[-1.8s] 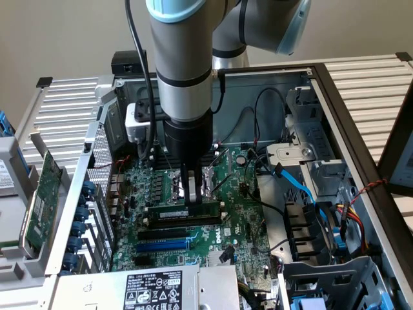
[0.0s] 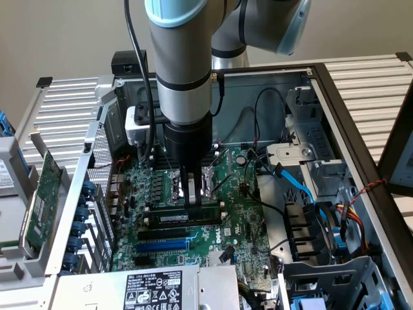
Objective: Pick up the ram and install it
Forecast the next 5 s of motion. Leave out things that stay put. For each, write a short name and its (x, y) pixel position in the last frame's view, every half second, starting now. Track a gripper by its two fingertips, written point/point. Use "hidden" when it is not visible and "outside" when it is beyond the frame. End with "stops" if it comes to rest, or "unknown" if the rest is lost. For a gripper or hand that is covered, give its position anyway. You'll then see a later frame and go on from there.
black two-finger gripper: (194, 216)/(194, 212) (193, 216)/(193, 210) (193, 215)/(193, 208) (193, 214)/(193, 206) (193, 214)/(192, 203) (193, 213)/(192, 203) (192, 212)/(192, 202) (191, 209)/(191, 201) (190, 207)/(190, 201) (189, 206)/(189, 201) (187, 207)/(187, 203)

